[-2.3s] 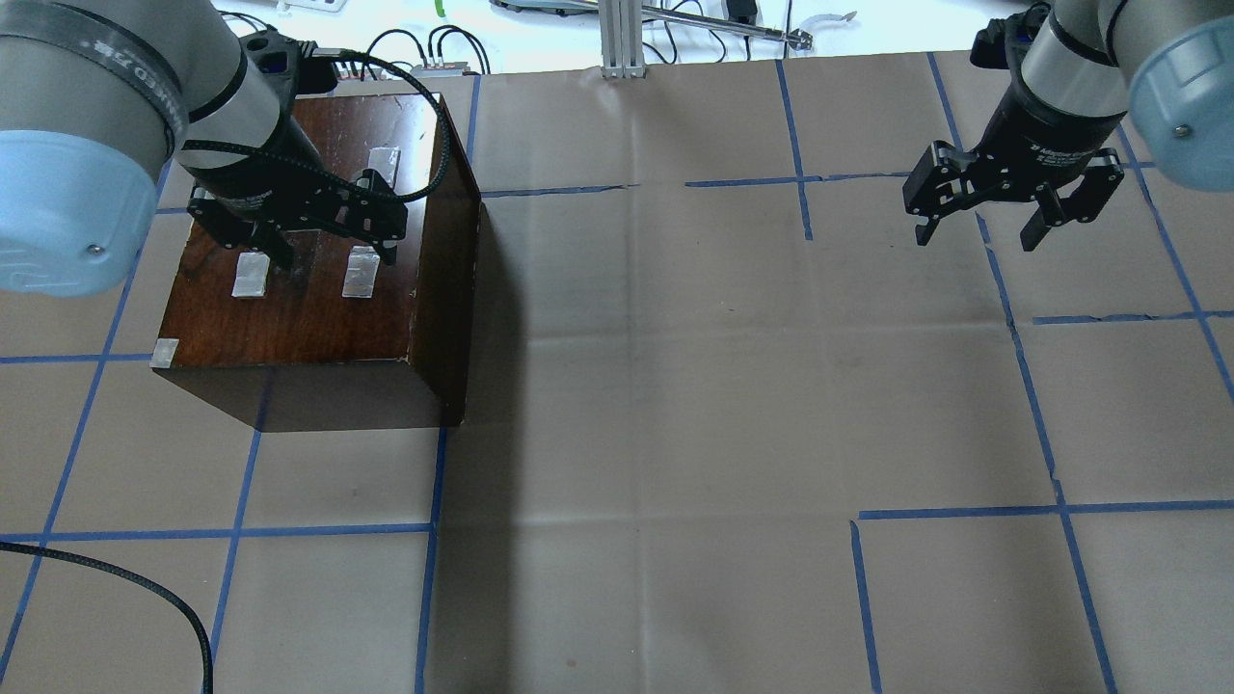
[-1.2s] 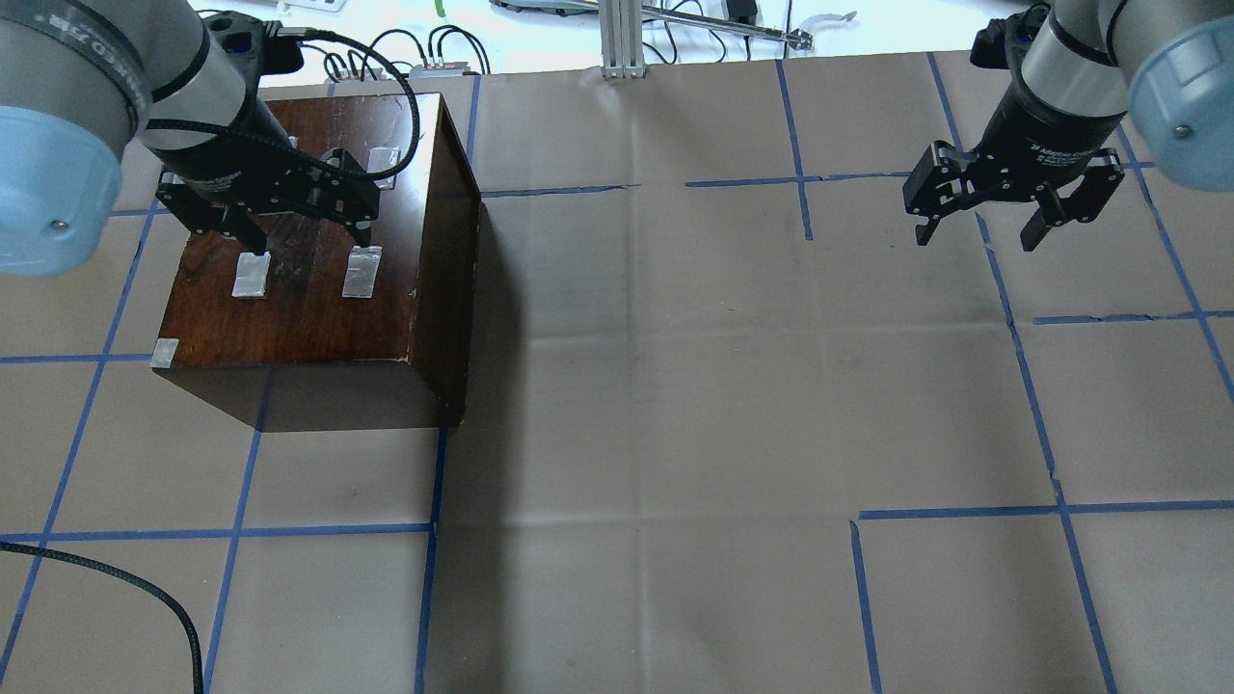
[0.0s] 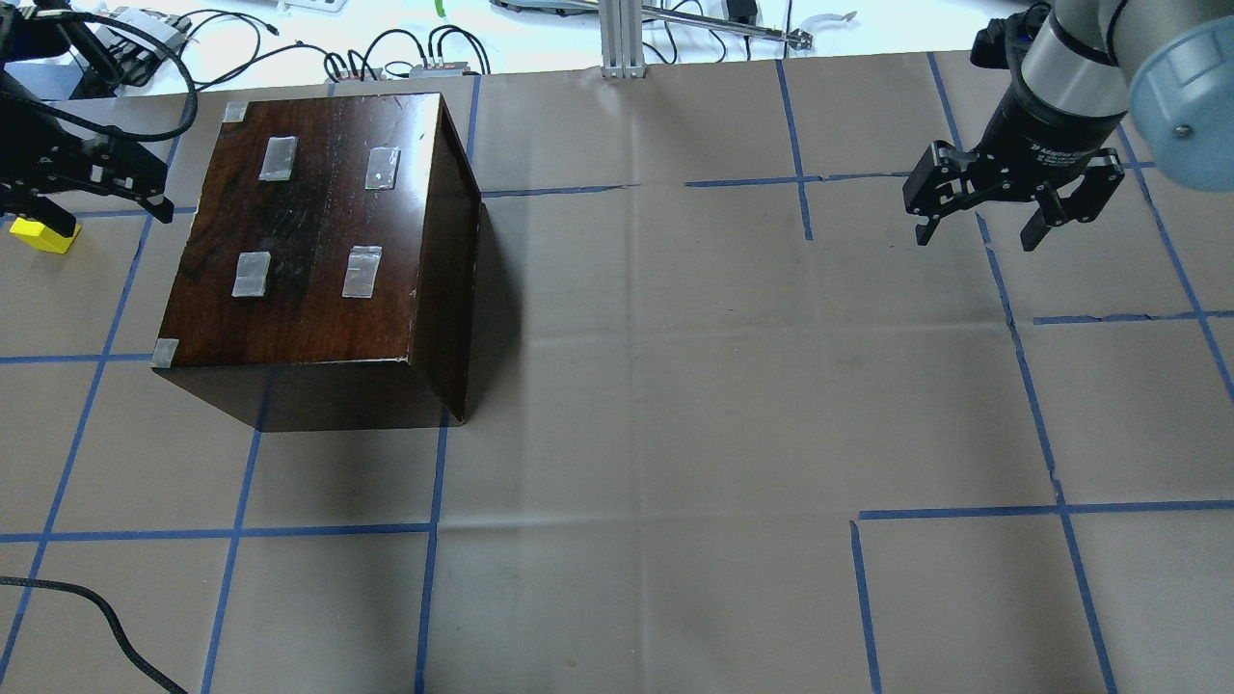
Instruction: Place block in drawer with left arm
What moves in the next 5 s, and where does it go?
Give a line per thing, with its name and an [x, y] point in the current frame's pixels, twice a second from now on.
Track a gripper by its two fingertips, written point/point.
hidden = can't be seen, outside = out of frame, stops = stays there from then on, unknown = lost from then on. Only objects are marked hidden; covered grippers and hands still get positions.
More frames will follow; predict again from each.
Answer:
wooden drawer: [299, 256] [299, 256] [299, 256] [299, 256] [299, 256] [299, 256] [299, 256] [292, 256] [279, 256] [257, 258] [235, 260]
robot's left gripper: [76, 229]/[166, 215] [28, 216]/[101, 198] [51, 234]/[110, 213] [100, 249]/[154, 229] [134, 256]/[186, 239] [148, 261]/[198, 246] [159, 264]/[208, 249] [151, 263]/[201, 249] [135, 263]/[184, 249] [111, 268]/[160, 254] [82, 274]/[133, 260]

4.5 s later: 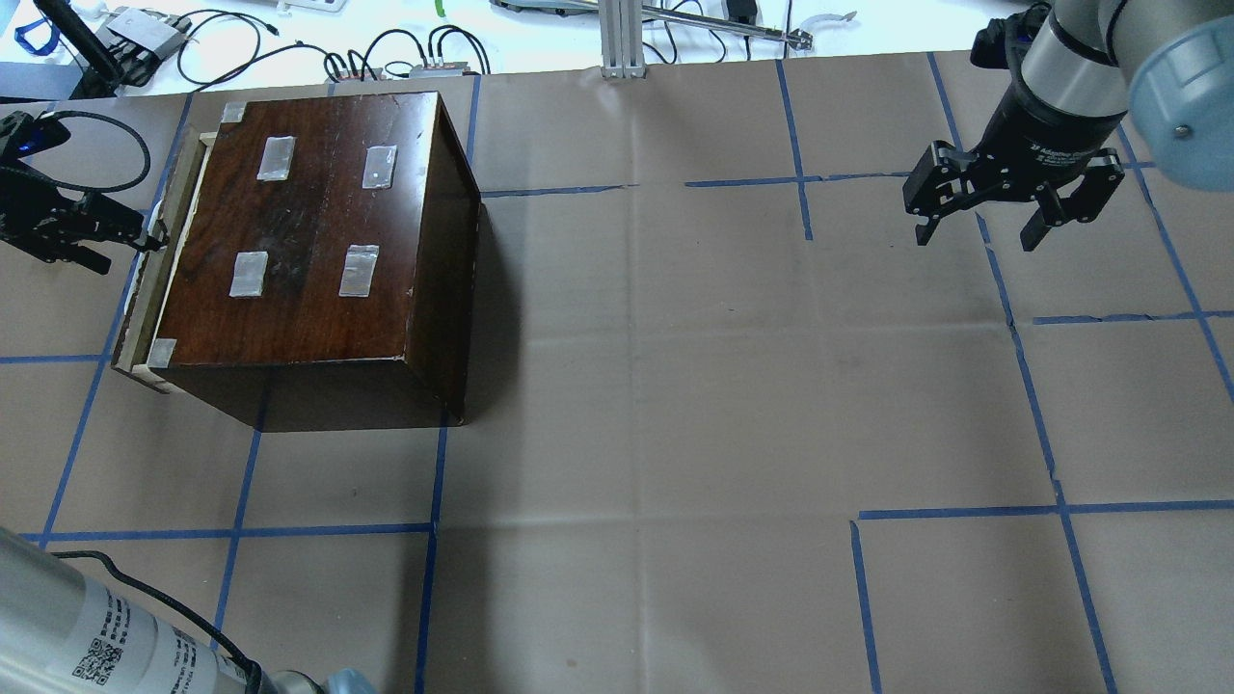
wooden drawer: [258, 258] [237, 260] [217, 261] [200, 262] stops
robot's left gripper: [112, 268]/[161, 254] [84, 274]/[135, 259] [67, 273]/[118, 260] [34, 277]/[87, 265] outside/[47, 243] outside outside outside outside/[30, 191] [12, 218]/[62, 215] [30, 228]/[71, 225]

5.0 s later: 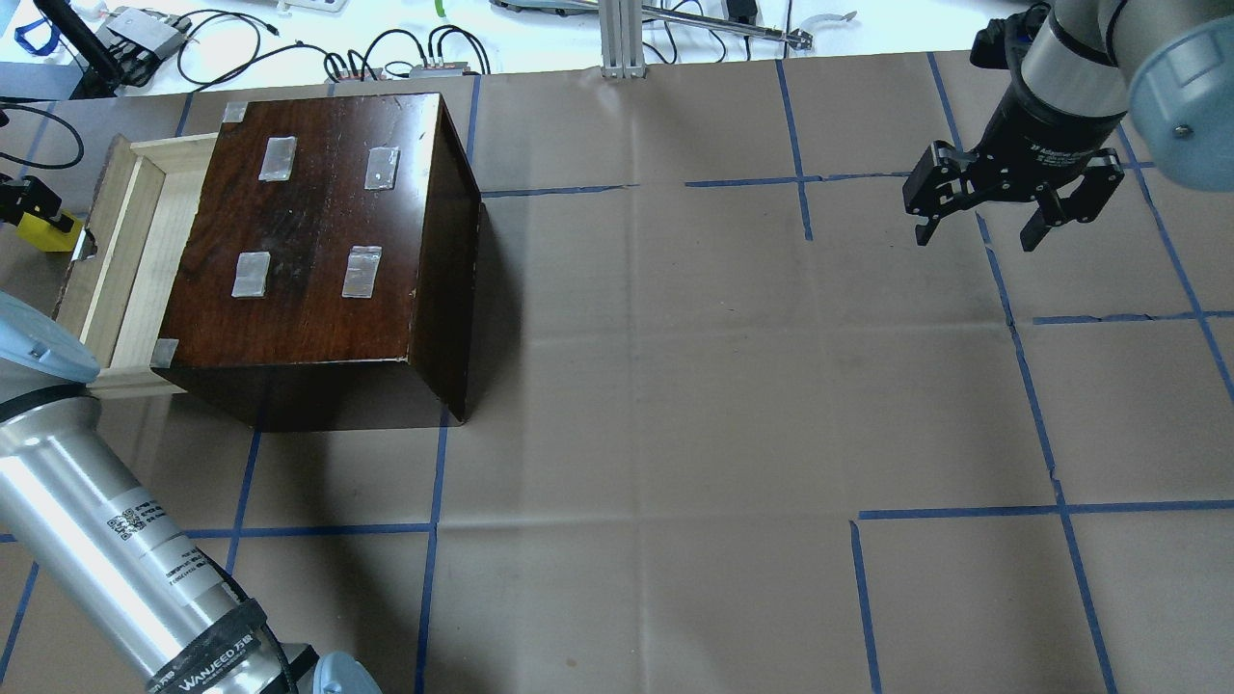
yellow block: [50, 229] [15, 206] hidden hidden [12, 231] [45, 243] [93, 261] [132, 282] [144, 290] stops
robot's left gripper: [31, 228]/[70, 225] [7, 209]/[37, 207] outside outside outside [30, 225]/[74, 216] [83, 255]/[127, 246] [122, 284]/[164, 277] [133, 289]/[174, 285] [90, 267]/[165, 259] [55, 245]/[137, 234]

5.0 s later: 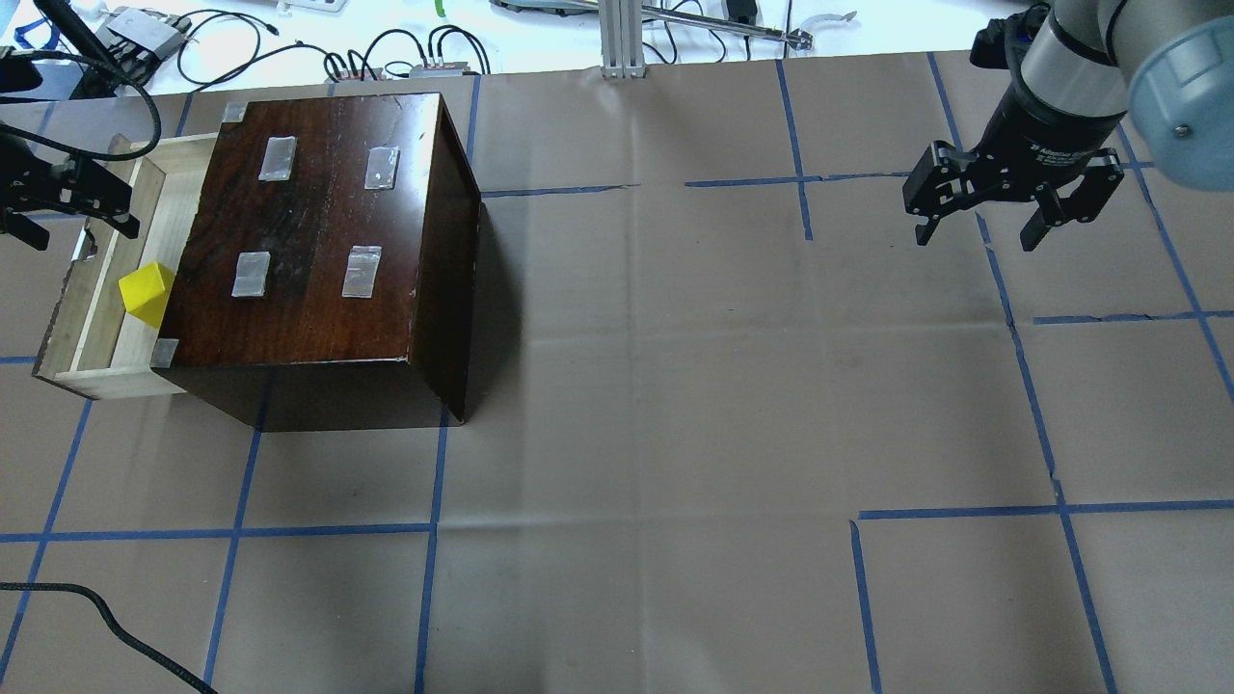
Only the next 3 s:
robot's left gripper: [55, 243]/[137, 232] [113, 229]/[203, 210] [214, 243]/[308, 220] [297, 263]/[392, 249] [310, 264]/[404, 255] stops

